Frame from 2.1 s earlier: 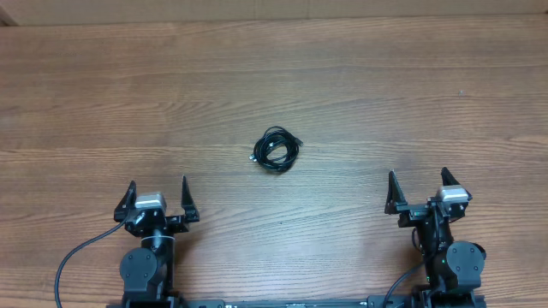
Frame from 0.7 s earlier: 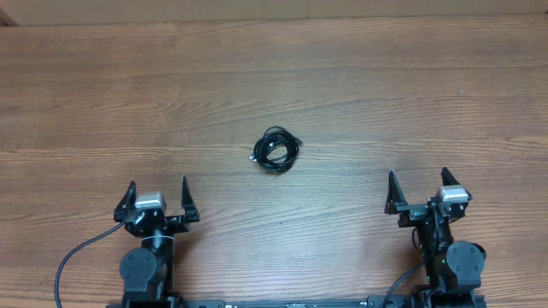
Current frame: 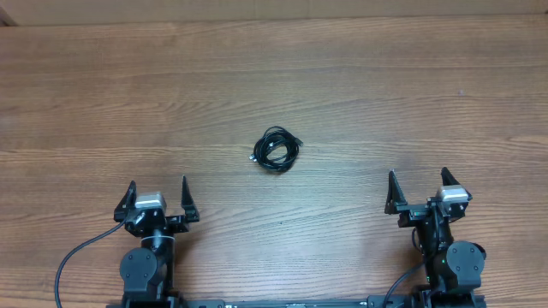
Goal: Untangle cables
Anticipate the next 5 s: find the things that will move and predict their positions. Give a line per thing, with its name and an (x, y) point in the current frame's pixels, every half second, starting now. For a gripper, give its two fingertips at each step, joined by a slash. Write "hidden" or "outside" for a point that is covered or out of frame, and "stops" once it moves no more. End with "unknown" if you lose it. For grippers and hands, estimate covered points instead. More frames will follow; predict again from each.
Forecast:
thick black cable with silver plugs: (276, 150) (276, 150) (276, 150) (276, 150) (276, 150) (276, 150) (276, 150) (276, 150) (269, 147) (257, 142) (245, 138)
short thin black USB cable: (276, 150) (276, 150) (276, 150) (276, 150) (276, 150) (276, 150) (276, 150) (276, 150) (269, 147) (258, 142) (247, 138)
long thin black cable: (276, 150) (276, 150) (276, 150) (276, 150) (276, 150) (276, 150) (276, 150) (276, 150) (268, 148) (256, 144) (244, 140)
robot's left gripper: (136, 184)/(183, 179) (152, 181)/(196, 180) (157, 167)/(202, 176) (152, 120)/(204, 131) (215, 127)/(246, 120) (253, 164)/(276, 152) (265, 169)/(266, 169) (251, 144)/(251, 144) (217, 130)/(253, 119) (212, 130)/(246, 119) (226, 132)/(259, 122)
robot's right gripper: (394, 174)/(442, 170) (367, 189)/(408, 170) (351, 228)/(381, 182) (380, 183)/(426, 154) (331, 138)/(354, 140) (297, 148)/(323, 157) (298, 150)/(325, 160) (297, 143)/(326, 155) (286, 144)/(306, 154) (294, 163)/(294, 163) (269, 130)/(269, 130)

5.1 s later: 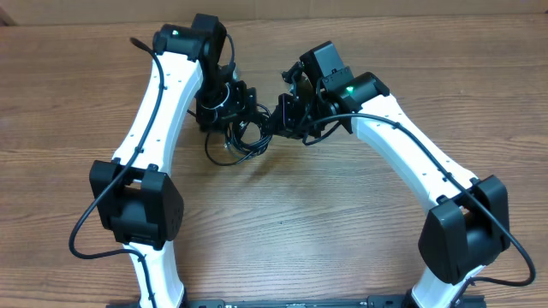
thick black cable with silver plugs: (243, 137) (235, 136) (227, 135) (217, 133) (202, 130) (201, 128) (201, 128) (211, 121) (255, 98) (289, 77) (276, 104)
short thin black USB cable: (245, 137) (236, 136) (228, 136) (217, 134) (202, 130) (201, 128) (201, 128) (210, 124) (252, 114) (286, 121) (287, 130)
long thin black cable: (241, 139) (235, 139) (228, 139) (219, 137) (203, 130) (202, 128) (202, 128) (211, 125) (253, 115) (287, 125) (288, 130)
robot's left gripper: (229, 131)/(258, 123) (241, 127)/(242, 127) (247, 120)/(247, 120) (209, 121)/(215, 119) (175, 122)/(213, 115) (187, 112)/(209, 108) (205, 114)/(207, 114) (219, 96)/(219, 96) (257, 45)/(258, 45) outside outside
robot's right gripper: (266, 130)/(266, 130) (272, 135)/(272, 135) (286, 138)/(292, 139) (281, 137)/(281, 137) (268, 134)/(306, 144) (309, 114)/(346, 129) (311, 117)/(349, 132) (308, 119)/(344, 135) (288, 113)/(321, 132) (277, 107)/(306, 120) (308, 113)/(308, 113)

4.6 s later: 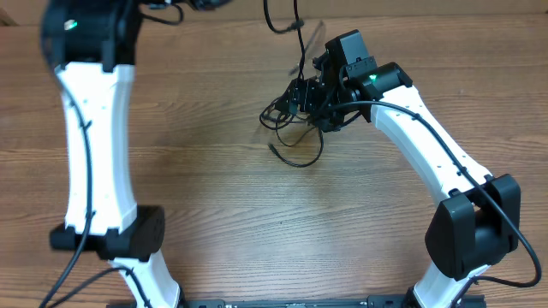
thick black cable with silver plugs: (289, 77) (273, 110) (260, 137) (260, 137) (260, 137) (260, 137) (260, 137) (264, 132) (269, 126) (275, 117) (288, 95)
short thin black USB cable: (288, 122) (287, 131) (287, 139) (287, 139) (287, 139) (287, 139) (287, 139) (287, 137) (287, 134) (288, 132) (291, 127)
robot's left gripper: outside outside (202, 28)/(215, 21) (245, 58)/(274, 59) (249, 83)/(267, 94) (247, 87)/(261, 101) (247, 91)/(260, 105) (253, 95)/(263, 106) (264, 101)/(265, 101) (279, 36)/(279, 36) outside
robot's right gripper: (279, 107)/(307, 119) (306, 113)/(307, 114) (319, 94)/(350, 117) (338, 107)/(371, 131) (338, 111)/(373, 133) (338, 111)/(373, 132) (339, 111)/(373, 132) (339, 111)/(374, 132) (340, 111)/(374, 132) (339, 112)/(374, 133) (337, 115)/(371, 137)

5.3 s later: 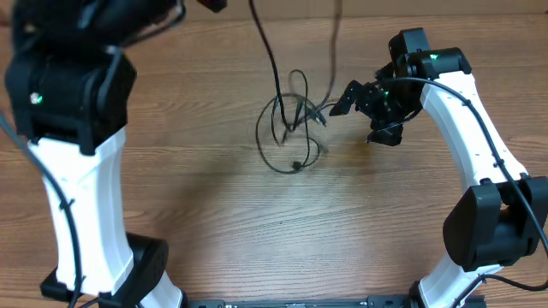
thick black cable with silver plugs: (295, 81) (276, 86) (293, 79) (277, 154) (277, 154) (277, 154) (277, 154) (281, 150) (277, 129) (252, 93) (238, 60)
short thin black USB cable: (294, 124) (294, 123) (307, 124) (325, 133) (325, 133) (325, 133) (325, 133) (325, 133) (314, 136) (286, 144) (270, 158)
long thin black cable: (291, 134) (293, 134) (301, 134) (328, 139) (328, 139) (328, 139) (328, 139) (328, 139) (315, 141) (284, 146) (255, 164)
robot's left gripper: outside outside outside outside (139, 56)/(168, 40) (211, 99)/(238, 96) (222, 123)/(246, 123) (235, 129)/(236, 129) (246, 36)/(246, 36) outside outside
robot's right gripper: (335, 116)/(369, 138) (306, 93)/(329, 114) (306, 85)/(339, 108) (322, 90)/(355, 113) (304, 95)/(337, 113) (313, 93)/(349, 110) (352, 86)/(389, 105) (353, 86)/(390, 104) (353, 86)/(390, 104) (343, 87)/(378, 106) (318, 95)/(348, 117)

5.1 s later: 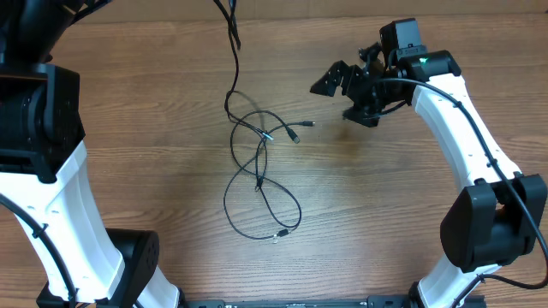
thick black cable with silver plugs: (236, 53) (249, 62) (248, 50) (211, 42) (125, 21) (126, 41) (223, 82) (242, 88) (241, 88) (240, 103) (240, 118)
long thin black cable: (249, 169) (251, 171) (253, 169) (270, 164) (297, 154) (314, 151) stops
robot's left gripper: outside outside outside outside outside outside outside outside outside (140, 10)/outside (160, 21)/(178, 3)
robot's right gripper: (313, 91)/(341, 113) (263, 97)/(291, 105) (262, 111)/(265, 111) (338, 126)/(338, 126) (380, 119)/(380, 119) (312, 107)/(347, 119) (262, 87)/(279, 81) (245, 95)/(258, 84) (248, 91)/(248, 91) (262, 83)/(262, 83) (242, 54)/(242, 54)

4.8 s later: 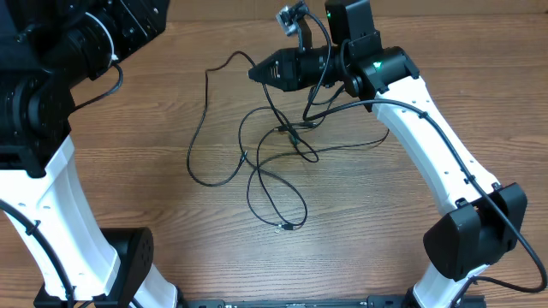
thick black cable with silver plugs: (241, 122) (238, 112) (237, 105) (237, 104) (236, 104) (235, 104) (239, 103) (242, 81) (240, 36) (253, 44) (164, 34)
robot's left gripper: (145, 16)/outside (194, 33)/(208, 4) (217, 35)/(226, 3) (217, 22)/outside (221, 23)/outside (229, 17)/(231, 2) (224, 11)/(225, 6) outside outside outside outside
robot's right gripper: (252, 73)/(252, 73) (237, 42)/(237, 42) (237, 27)/(237, 27) (235, 30)/(235, 30) (233, 32)/(233, 32) (233, 33)/(233, 33) (233, 34)/(233, 34) (257, 48)/(260, 51) (292, 71)/(303, 77) (313, 94)/(324, 99) (317, 102)/(328, 106)

